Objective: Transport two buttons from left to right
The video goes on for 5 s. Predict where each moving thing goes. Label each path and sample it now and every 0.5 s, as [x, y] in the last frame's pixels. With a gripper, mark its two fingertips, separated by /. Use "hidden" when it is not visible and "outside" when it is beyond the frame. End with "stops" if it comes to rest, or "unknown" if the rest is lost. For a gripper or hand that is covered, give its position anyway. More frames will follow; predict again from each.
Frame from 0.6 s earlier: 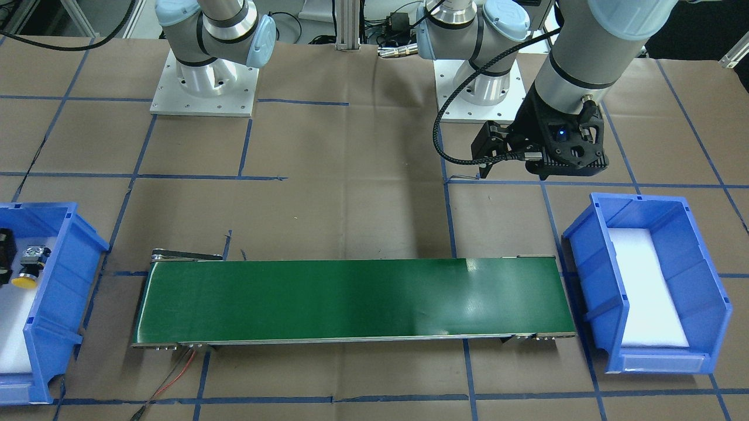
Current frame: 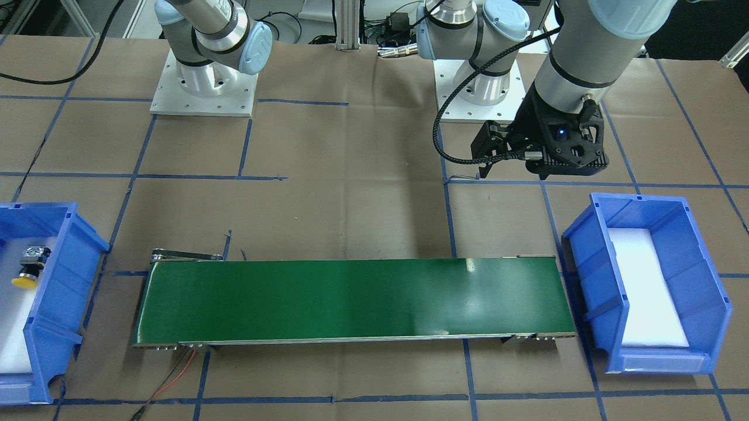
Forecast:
robot's right gripper: outside [10, 313]/outside [24, 315]/[1, 317] [34, 315]/outside [25, 312]/outside outside [10, 226]/outside [180, 188]/[115, 185] [237, 151]/[179, 149] [234, 134]/[176, 132] [236, 134]/[178, 132]

